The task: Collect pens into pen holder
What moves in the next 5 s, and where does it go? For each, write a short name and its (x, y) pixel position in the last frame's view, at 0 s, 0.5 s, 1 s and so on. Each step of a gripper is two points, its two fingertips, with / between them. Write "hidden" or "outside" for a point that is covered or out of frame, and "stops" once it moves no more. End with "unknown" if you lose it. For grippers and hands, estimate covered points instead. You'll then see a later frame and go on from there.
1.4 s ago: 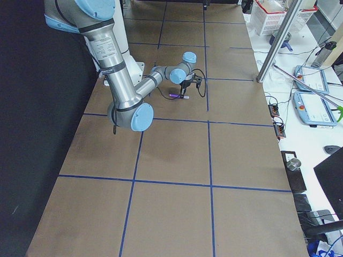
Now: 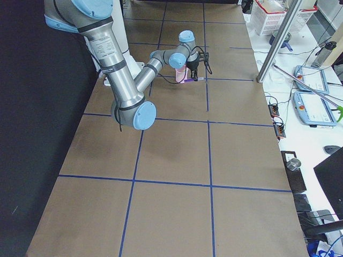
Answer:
purple pen: (194, 80) (196, 67) (197, 58) (195, 57) (192, 59) (188, 63) (185, 66) (183, 68) stops
robot's left gripper: outside/(203, 1) outside/(201, 1) outside/(199, 1) outside/(196, 1) outside/(192, 1) stops
robot's right gripper: (196, 79)/(196, 80) (198, 64)/(198, 66) (201, 56)/(201, 58) (198, 55)/(199, 57) (194, 57)/(194, 59) (190, 61)/(190, 63) (189, 64)/(189, 66) (188, 57)/(189, 63) (194, 49)/(196, 59) (206, 57)/(208, 68) (219, 89)/(224, 102)

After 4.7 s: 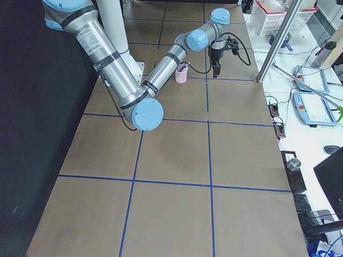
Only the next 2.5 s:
robot's right gripper: (211, 65)/(214, 76) (221, 104)/(227, 118) (209, 148)/(217, 166) (189, 172)/(195, 191) (189, 171)/(193, 191) (188, 171)/(192, 191)

